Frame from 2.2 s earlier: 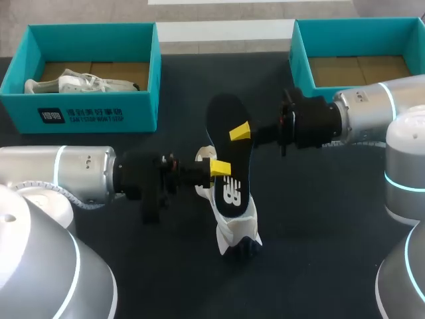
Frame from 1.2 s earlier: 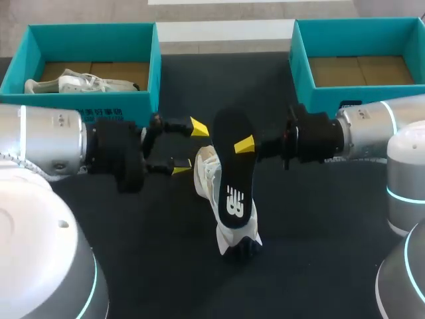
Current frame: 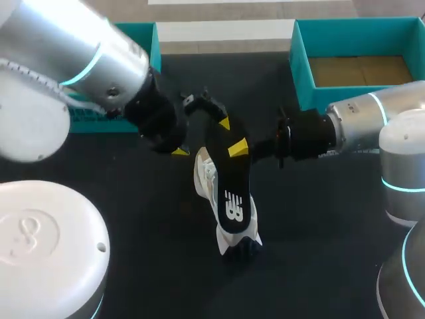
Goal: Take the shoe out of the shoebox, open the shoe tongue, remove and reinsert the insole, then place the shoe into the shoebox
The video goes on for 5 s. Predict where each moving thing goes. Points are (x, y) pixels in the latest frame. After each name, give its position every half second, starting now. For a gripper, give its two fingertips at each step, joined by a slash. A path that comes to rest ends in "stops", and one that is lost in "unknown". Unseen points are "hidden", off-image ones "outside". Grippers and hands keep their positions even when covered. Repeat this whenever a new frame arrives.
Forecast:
robot's left gripper: (225, 129)/(190, 152) (237, 124)/(196, 142) (241, 124)/(197, 136) (244, 124)/(201, 135) (246, 119)/(203, 134) (233, 117)/(192, 138) (211, 124)/(174, 146) (196, 127)/(167, 150) (189, 126)/(173, 153) (184, 128)/(178, 154) (192, 137)/(189, 164)
robot's right gripper: (229, 158)/(229, 159) (227, 157)/(227, 159) (228, 156)/(228, 157) (229, 156)/(229, 157) (229, 156)/(229, 157) (232, 155)/(232, 156) (234, 155)/(234, 156) (236, 153)/(236, 154) (237, 151)/(238, 153) (238, 155)/(238, 156) (234, 156)/(234, 157)

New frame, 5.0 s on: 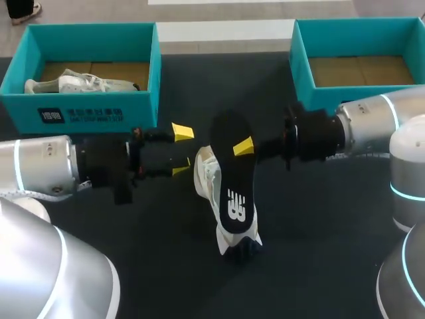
black insole with white logo: (234, 170) (230, 171) (226, 172) (221, 173) (217, 172) (216, 172) (214, 173) (202, 170) (189, 167) stops
robot's left gripper: (192, 137)/(189, 164) (206, 135)/(204, 153) (214, 135)/(211, 151) (217, 137)/(215, 151) (219, 141)/(217, 152) (219, 147)/(218, 149) (217, 147)/(217, 150) (209, 153)/(210, 156) (199, 152)/(200, 155) stops
robot's right gripper: (234, 156)/(234, 157) (227, 159)/(227, 161) (225, 159)/(225, 161) (221, 159)/(221, 160) (216, 159)/(216, 160) (215, 158)/(216, 159) (222, 154)/(225, 169) (249, 153)/(255, 170) (252, 157)/(263, 170) (254, 161)/(267, 162) (253, 176)/(263, 157)

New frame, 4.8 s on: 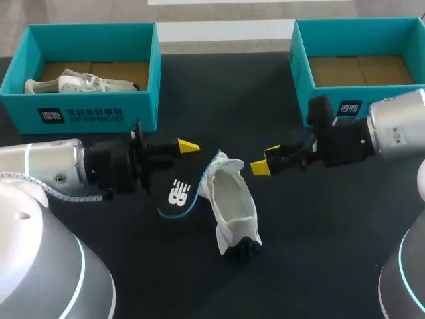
black insole with white logo: (189, 167) (189, 167) (189, 168) (191, 183) (198, 219) (208, 232) (211, 233) (214, 234) (217, 235) (220, 236) (226, 238)
robot's left gripper: (199, 152)/(199, 155) (199, 152)/(199, 155) (198, 152)/(199, 155) (201, 157)/(201, 160) (211, 194)/(212, 197) (216, 208)/(216, 211) (218, 210)/(219, 213) (219, 210)/(219, 213) (219, 210)/(219, 213) (228, 213)/(228, 216) (237, 219)/(237, 222)
robot's right gripper: (253, 172)/(265, 160) (255, 180)/(261, 152) (262, 188)/(262, 150) (265, 191)/(263, 152) (277, 206)/(271, 168) (277, 219)/(270, 182) (274, 216)/(267, 180) (274, 215)/(265, 179) (268, 214)/(259, 178) stops

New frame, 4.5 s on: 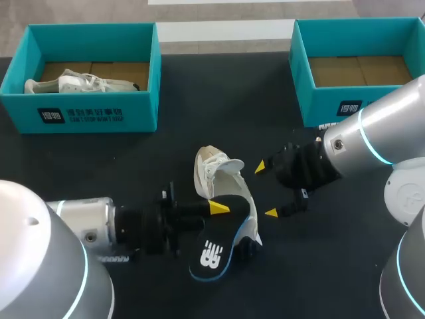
black insole with white logo: (220, 236) (226, 238) (232, 240) (237, 241) (239, 238) (241, 235) (241, 230) (239, 225) (238, 219) (237, 217) (236, 213)
robot's left gripper: (228, 213)/(228, 216) (237, 219)/(237, 222) (242, 219)/(242, 222) (244, 222)/(244, 224) (251, 220)/(251, 222) (249, 220)/(249, 222) (242, 217)/(242, 219) (237, 210)/(238, 213) (238, 206)/(238, 211) (240, 196)/(240, 209) (238, 204)/(238, 217)

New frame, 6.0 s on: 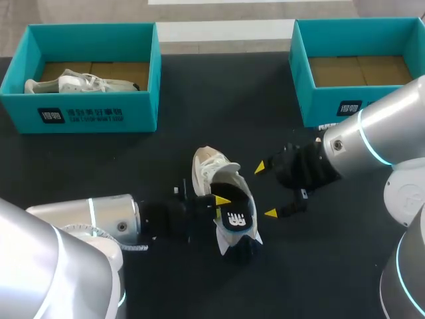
black insole with white logo: (232, 203) (232, 203) (233, 202) (231, 194) (232, 193) stops
robot's left gripper: (229, 205)/(229, 207) (232, 194)/(233, 206) (235, 208)/(235, 217) (232, 204)/(232, 207) (234, 198)/(235, 207) (232, 211)/(232, 213) (230, 204)/(230, 206) (233, 197)/(233, 209) (234, 213)/(234, 215) (230, 209)/(230, 212) (230, 196)/(229, 212)

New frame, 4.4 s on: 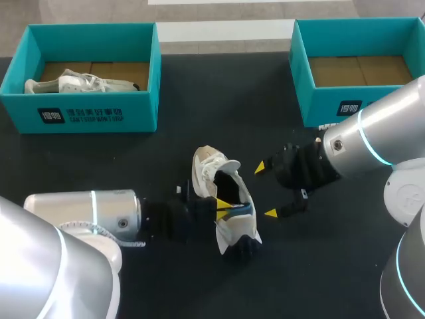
robot's left gripper: (229, 209)/(229, 211) (231, 197)/(230, 213) (227, 195)/(226, 212) (225, 191)/(222, 211) (231, 169)/(216, 198) (236, 164)/(211, 196) (236, 167)/(210, 197) (232, 167)/(206, 182) (224, 181)/(222, 181) (223, 189)/(222, 190) (229, 197)/(228, 197)
robot's right gripper: (268, 214)/(259, 178) (268, 214)/(259, 178) (268, 214)/(259, 178) (268, 214)/(259, 178) (268, 214)/(259, 178) (302, 192)/(293, 158) (330, 169)/(316, 136) (337, 167)/(322, 133) stops

